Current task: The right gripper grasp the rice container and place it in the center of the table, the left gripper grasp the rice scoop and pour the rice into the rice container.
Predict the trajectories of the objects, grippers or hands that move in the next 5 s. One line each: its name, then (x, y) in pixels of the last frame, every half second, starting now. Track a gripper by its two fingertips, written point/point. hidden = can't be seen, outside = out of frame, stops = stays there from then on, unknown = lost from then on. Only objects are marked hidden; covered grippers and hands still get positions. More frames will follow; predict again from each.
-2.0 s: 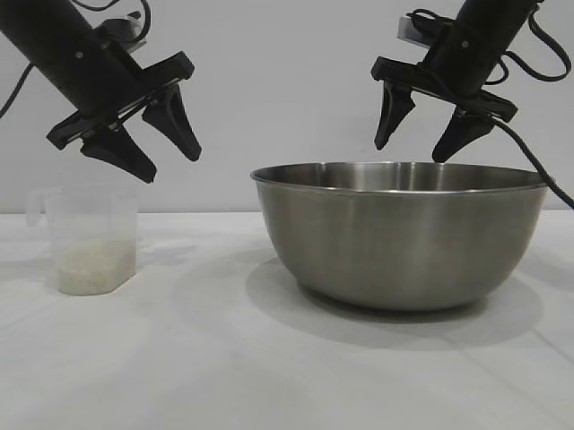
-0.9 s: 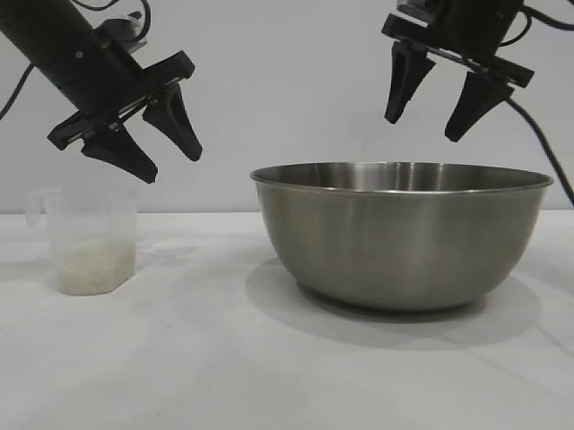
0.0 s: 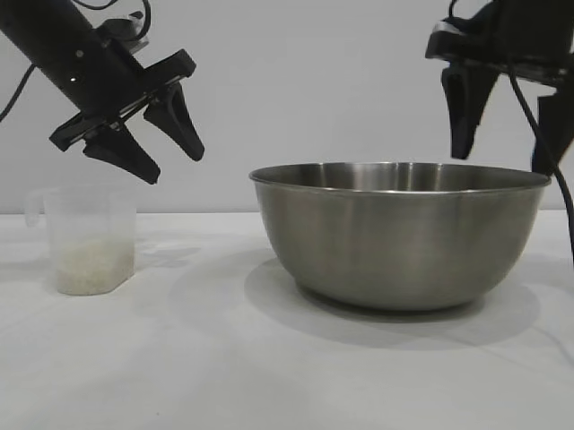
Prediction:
stainless steel bowl: (401, 233) (401, 233) (400, 233) (315, 236) stops
right gripper: (460, 158)/(541, 175) (470, 194)/(533, 196) (496, 218)/(518, 220) (427, 210)/(448, 215) (401, 187)/(470, 207) (430, 112)/(508, 118) outside outside outside outside outside

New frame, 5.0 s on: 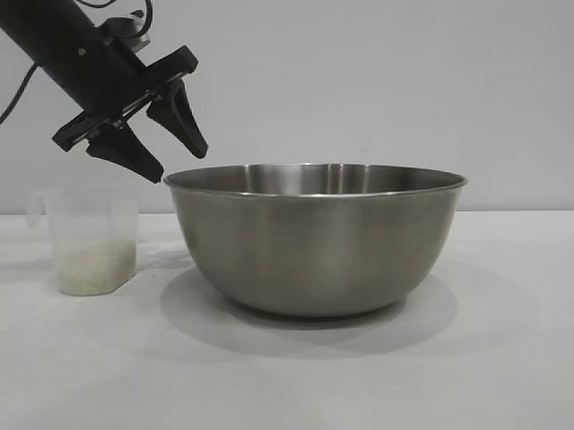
left gripper: (159, 179)/(203, 155) (159, 179)/(203, 155) (158, 179)/(202, 155) (151, 164)/(194, 141) (121, 93)/(156, 70) (84, 61)/(113, 11) (33, 60)/(81, 24) (31, 36)/(80, 21) (31, 11)/(80, 14) (18, 11)/(58, 10) (0, 22)/(28, 18)

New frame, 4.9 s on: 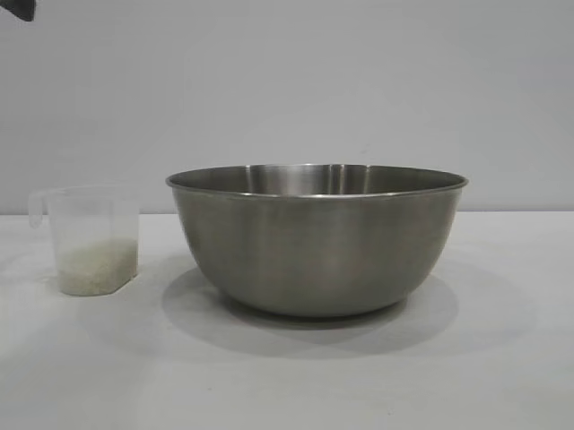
left gripper: (0, 22)/(28, 18) outside outside outside outside outside (19, 219)/(0, 201) (31, 206)/(0, 172) (38, 210)/(9, 176) (44, 220)/(23, 191) (66, 211)/(50, 190)

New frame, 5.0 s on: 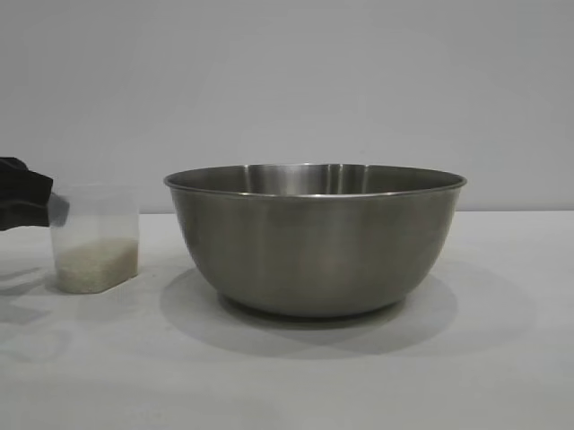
clear plastic measuring cup: (92, 237) (110, 239) (117, 176) (183, 47) (231, 31) (265, 62) (253, 104) (261, 115) (279, 109) (298, 97) (311, 88)
left gripper: (66, 211)/(50, 190) (85, 215)/(67, 197) (97, 150)/(82, 143) (170, 16)/(158, 8) (227, 1)/(223, 0) (281, 12)/(283, 3) (276, 56)/(283, 47) (288, 69)/(296, 58) (312, 67)/(320, 55) (333, 58)/(342, 45) (341, 44)/(348, 31)

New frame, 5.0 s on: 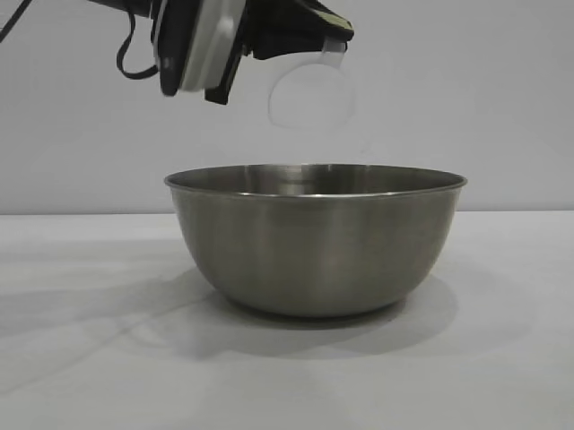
clear plastic measuring cup: (312, 90) (297, 65) (195, 53) (115, 126) (88, 229) (95, 232) (100, 232) stops
left gripper: (343, 47)/(352, 33) (306, 16)/(305, 5) (170, 38)/(183, 21) (84, 116)/(106, 90) (51, 218)/(76, 191) (61, 222)/(72, 193) (55, 201)/(49, 168) (2, 201)/(4, 165) outside (2, 201)/(0, 175) outside

